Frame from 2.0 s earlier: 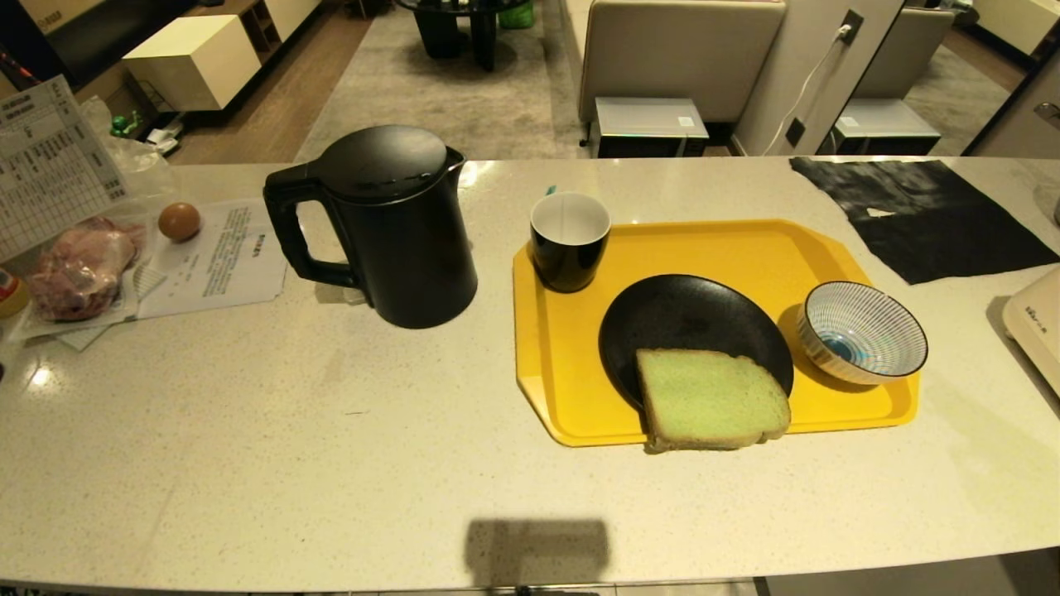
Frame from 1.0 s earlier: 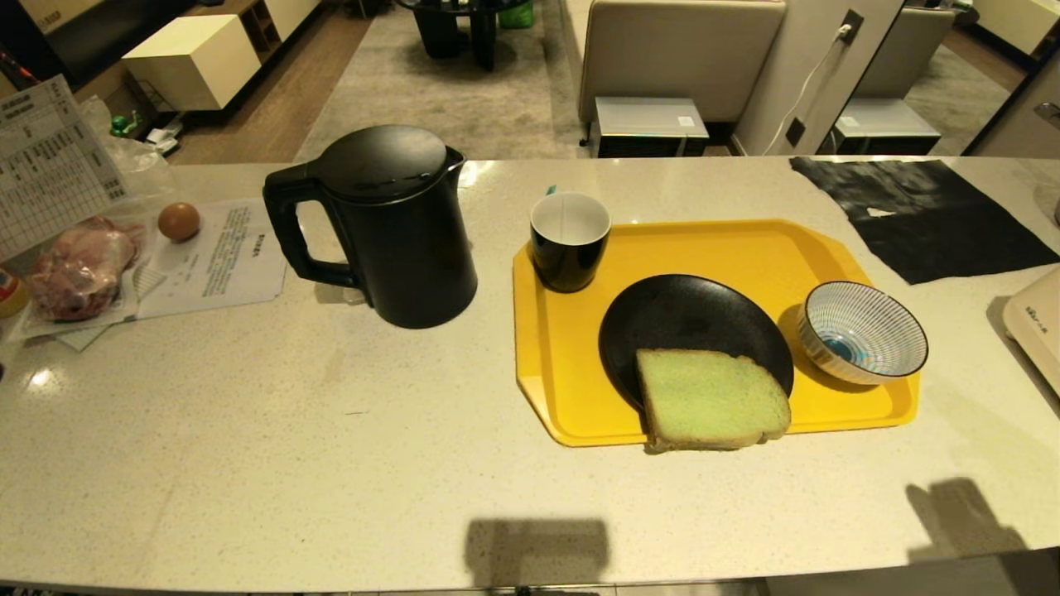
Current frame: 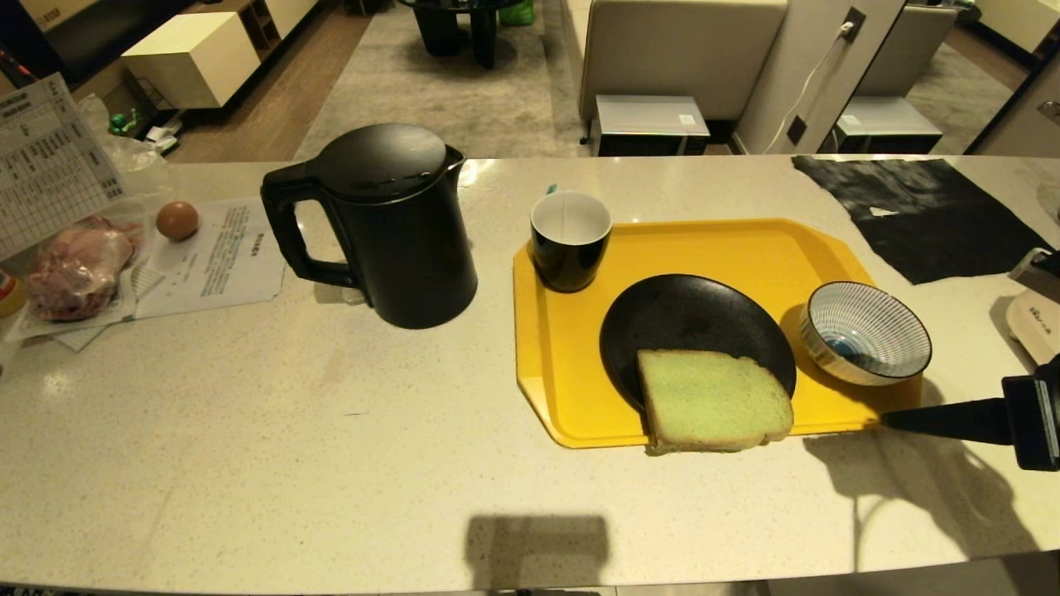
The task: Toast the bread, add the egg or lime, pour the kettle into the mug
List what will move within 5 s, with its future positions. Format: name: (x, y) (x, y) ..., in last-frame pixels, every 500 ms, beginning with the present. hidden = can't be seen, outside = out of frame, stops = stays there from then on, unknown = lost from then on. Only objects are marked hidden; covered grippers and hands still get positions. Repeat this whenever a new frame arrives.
green bread slice: (711, 399) (711, 399) (711, 399) (711, 399) (711, 399) (711, 399) (711, 399) (709, 399) (703, 392) (728, 383) (798, 343)
robot's right gripper: (920, 413) (894, 403) (842, 408) (826, 394) (813, 397) (795, 402) (791, 397) (777, 402) (776, 404) (811, 386) (909, 323)

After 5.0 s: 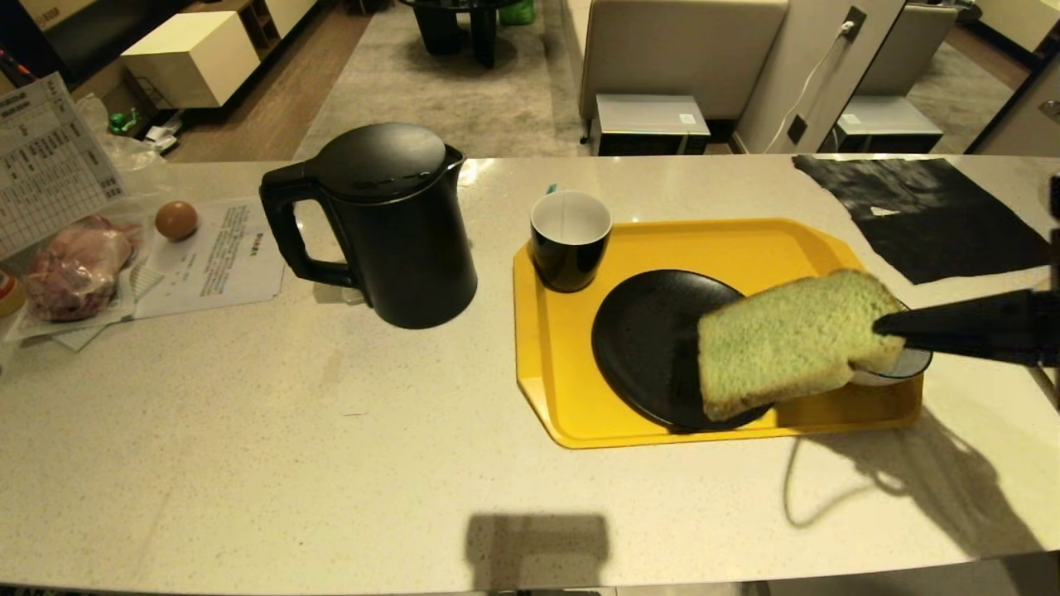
green bread slice: (798, 343) (925, 203) (1007, 146) (1024, 169) (1028, 183) (1020, 192) (1013, 198) stops
black plate: (687, 349) (687, 349) (687, 349) (687, 349) (687, 349) (687, 349) (685, 341) (679, 319) (672, 297) (608, 280) (522, 264)
robot's right gripper: (909, 323) outside outside outside outside outside stops

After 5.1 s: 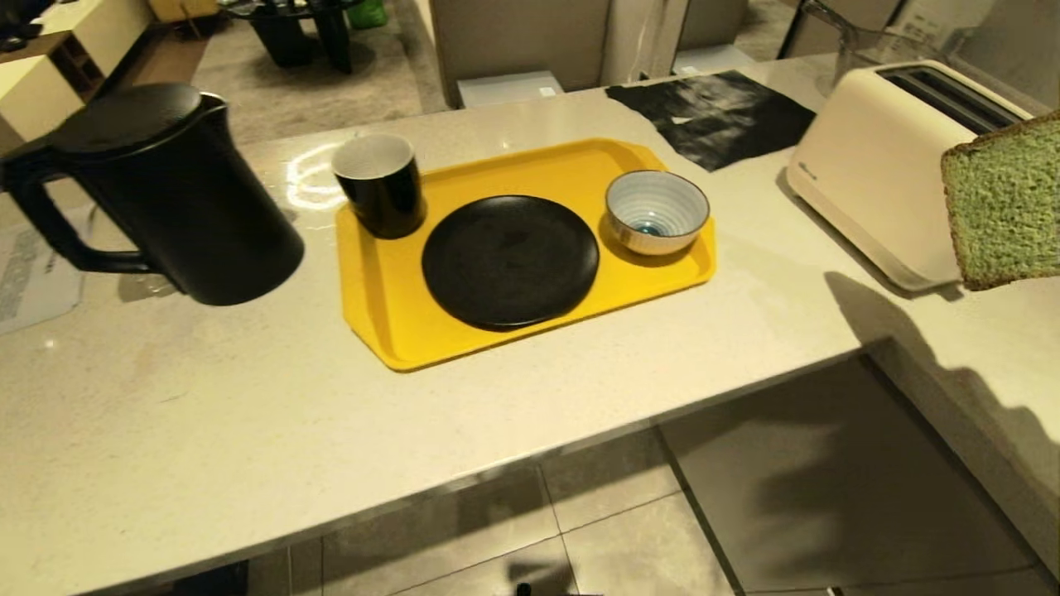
green bread slice: (1015, 202) (1028, 191) (1025, 121) (977, 15) hidden hidden (726, 4) (729, 5) (739, 8) (727, 16) (709, 22)
black plate: (510, 262) (328, 268) (303, 270) stops

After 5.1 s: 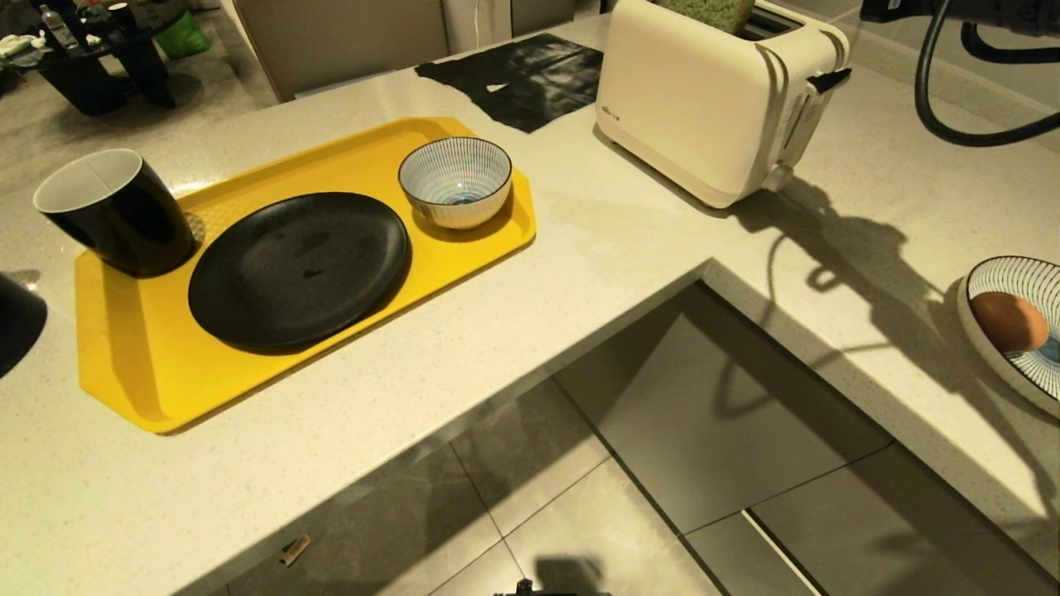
black toaster lever: (828, 79) (828, 79) (828, 79) (828, 79) (828, 79) (827, 80) (821, 92) (811, 109) (802, 123) (796, 133) (795, 137)
robot's right gripper: outside outside outside (848, 19) (838, 50) (827, 48) (834, 71) (819, 109) (804, 125) (799, 134) (796, 144)

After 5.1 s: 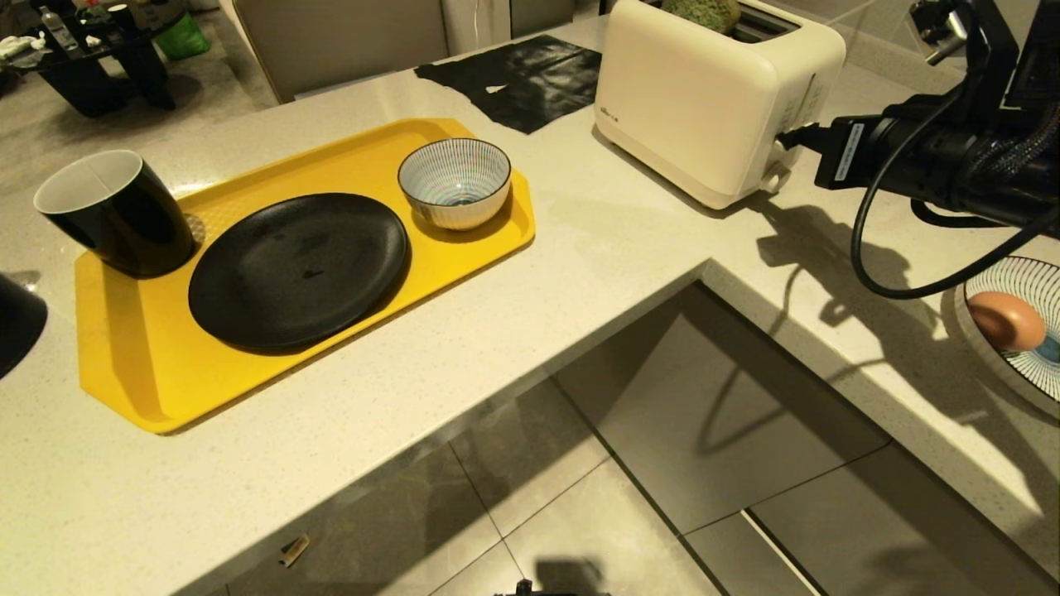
green bread slice: (701, 40) (701, 40) (714, 22) (714, 22) (713, 23) (711, 26) stops
black toaster lever: (795, 137) (795, 139) (828, 79) (828, 79) (826, 83) (819, 95) (812, 109) (802, 126) (798, 135) (797, 139) (807, 118)
robot's right gripper: (795, 145) (794, 148) (789, 157) (832, 115) (895, 31) (837, 55) (815, 104) (806, 115) (796, 137) (796, 139) (805, 124)

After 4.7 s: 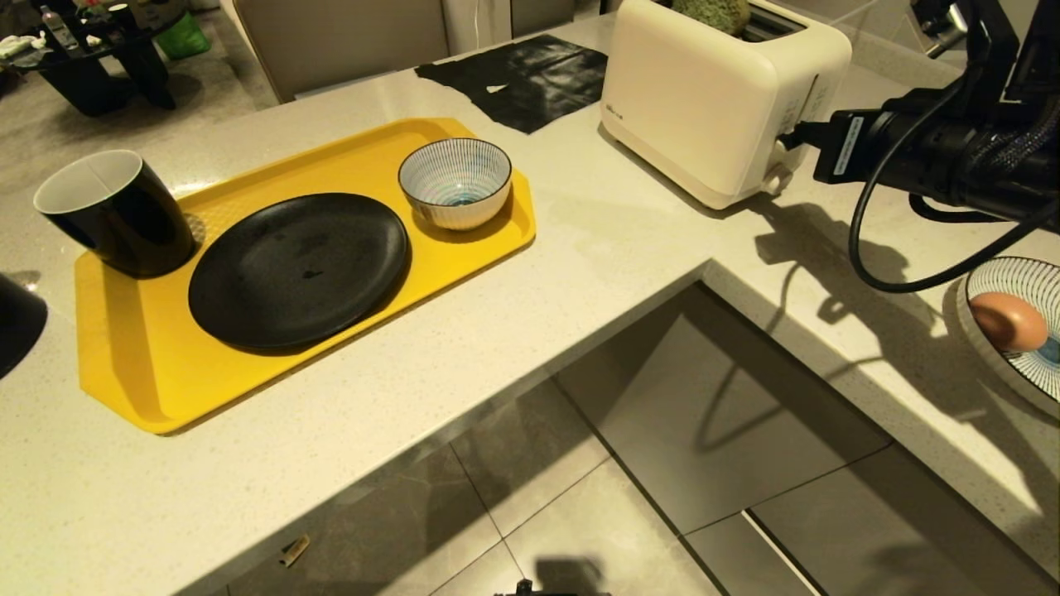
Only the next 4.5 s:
black toaster lever: (797, 139) (816, 101) (828, 86) stops
robot's right gripper: (799, 134) (824, 87) outside outside outside (772, 8) outside outside outside outside

